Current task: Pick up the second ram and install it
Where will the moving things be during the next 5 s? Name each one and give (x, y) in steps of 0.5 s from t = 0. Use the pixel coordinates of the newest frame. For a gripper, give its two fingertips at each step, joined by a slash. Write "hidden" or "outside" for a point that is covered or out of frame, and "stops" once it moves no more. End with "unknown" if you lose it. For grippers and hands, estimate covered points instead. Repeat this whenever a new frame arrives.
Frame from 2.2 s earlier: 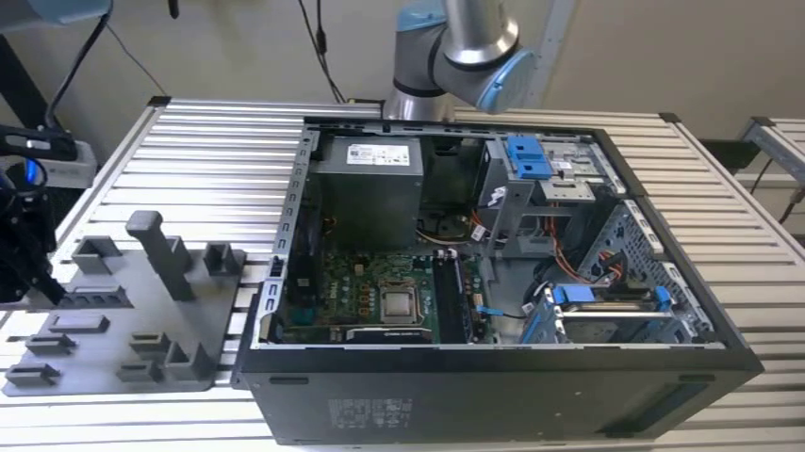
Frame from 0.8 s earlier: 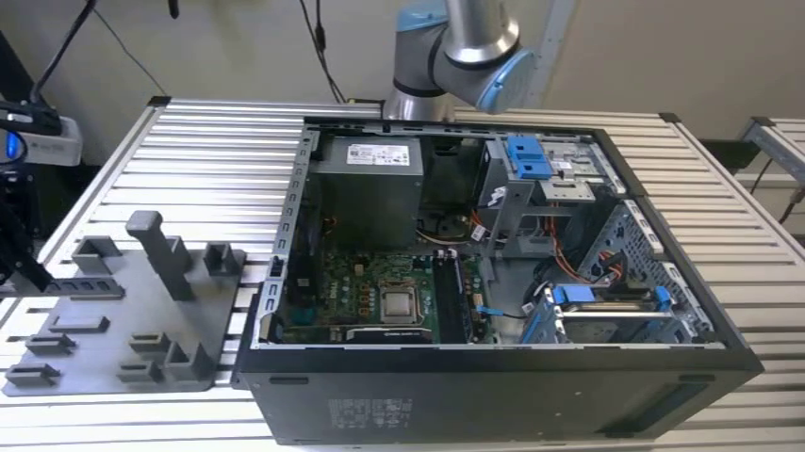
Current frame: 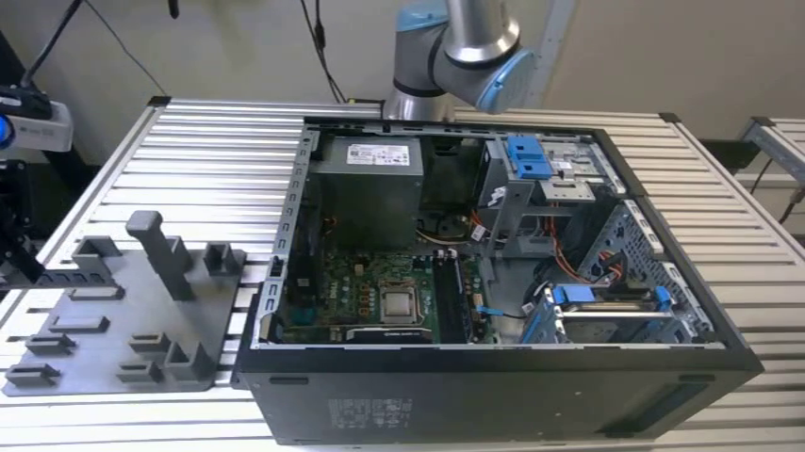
RAM stick: (43, 279) (37, 273) (32, 268) (28, 264) (22, 257) (16, 251) (10, 244) (5, 237) (2, 230) (1, 222) (0, 215)
gripper: (25, 282)/(22, 286) (20, 278)/(18, 281) (15, 273)/(13, 276) (9, 267)/(7, 271) (3, 261)/(0, 265) outside outside outside outside outside outside

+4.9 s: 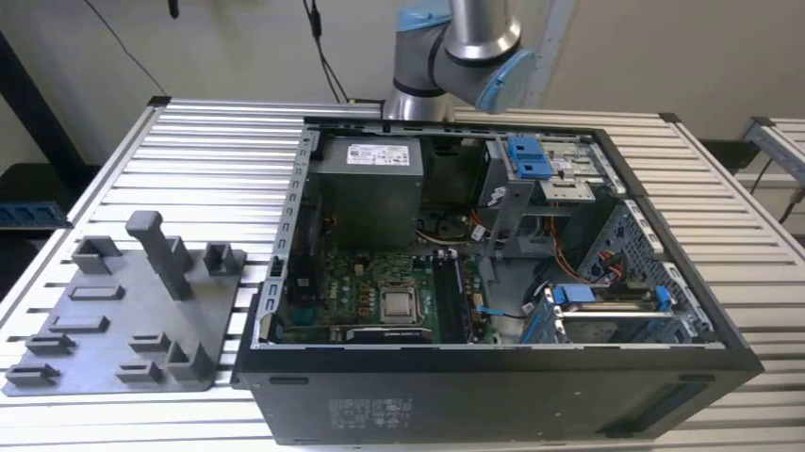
RAM stick: (0, 216) (0, 210) (0, 203) (0, 204) (1, 204) (1, 204) (8, 205) (26, 205) (49, 205) (72, 205) (93, 205)
gripper: outside outside outside outside outside outside (6, 207)/(3, 211) (27, 207)/(24, 211) (48, 207)/(45, 211) (68, 207)/(66, 211) (89, 207)/(87, 210)

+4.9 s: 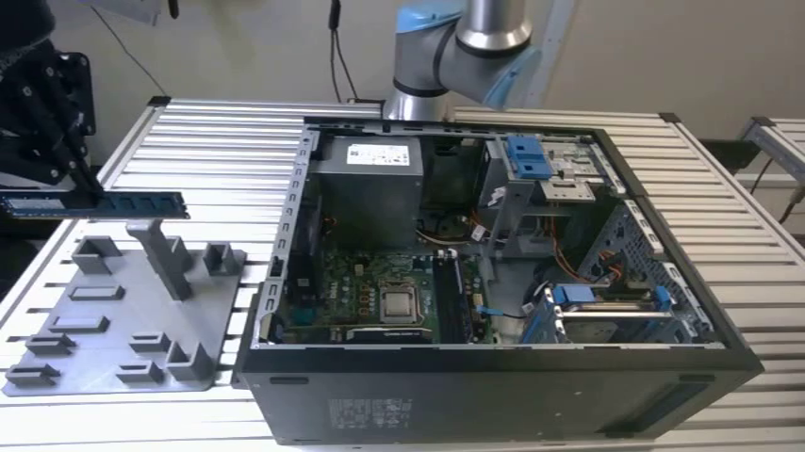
RAM stick: (89, 205) (106, 205) (123, 205) (138, 205) (150, 205) (169, 205) (188, 206) (202, 206) (219, 206) (237, 207) (257, 207)
gripper: (85, 207)/(83, 210) (103, 207)/(101, 210) (120, 207)/(118, 210) (134, 206)/(132, 210) (149, 206)/(148, 210) (168, 207)/(167, 210) (184, 207)/(183, 210) (198, 207)/(198, 210) (216, 207)/(215, 210) (235, 207)/(234, 210) (255, 207)/(255, 210)

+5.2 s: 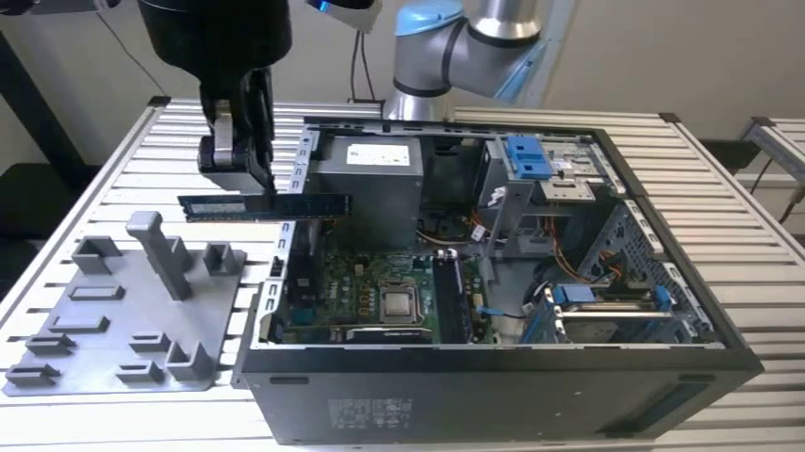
RAM stick: (265, 207) (283, 207) (301, 207) (318, 208) (336, 209) (353, 209) (367, 210) (379, 210) (391, 210) (404, 210) (425, 211)
gripper: (264, 207)/(263, 210) (284, 207)/(284, 210) (303, 207)/(303, 210) (324, 207)/(324, 210) (345, 207)/(345, 210) (356, 208)/(356, 211) (360, 208)/(361, 212) (372, 209)/(372, 212) (387, 208)/(388, 212) (402, 208)/(403, 212) (423, 208)/(424, 211)

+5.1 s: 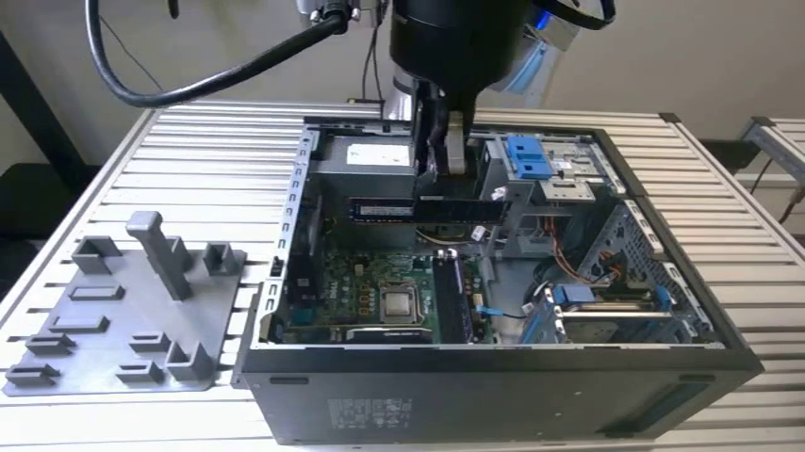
RAM stick: (429, 211) (449, 211) (466, 211) (480, 211) (492, 211) (504, 212) (509, 212) (509, 212) (509, 208) (508, 203) (507, 201)
gripper: (427, 208)/(428, 211) (446, 208)/(447, 211) (463, 208)/(464, 211) (477, 207)/(478, 211) (491, 207)/(492, 211) (503, 207)/(504, 210) (506, 207)/(507, 210) (506, 207)/(507, 210) (505, 203)/(506, 206) (503, 197)/(504, 200) (501, 193)/(503, 196)

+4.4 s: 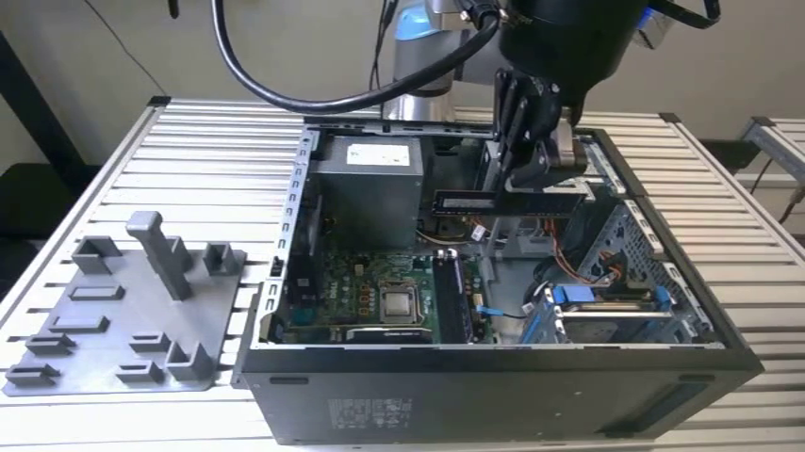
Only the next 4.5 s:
RAM stick: (508, 203) (507, 201) (506, 199) (505, 197) (503, 193) (502, 187) (500, 182) (498, 176) (495, 169) (492, 163)
gripper: (503, 198)/(504, 201) (502, 194)/(503, 197) (501, 194)/(502, 197) (500, 192)/(501, 195) (498, 188)/(498, 191) (495, 182)/(496, 185) (493, 176)/(494, 179) (490, 170)/(491, 173) (488, 164)/(488, 166) (485, 157)/(486, 160)

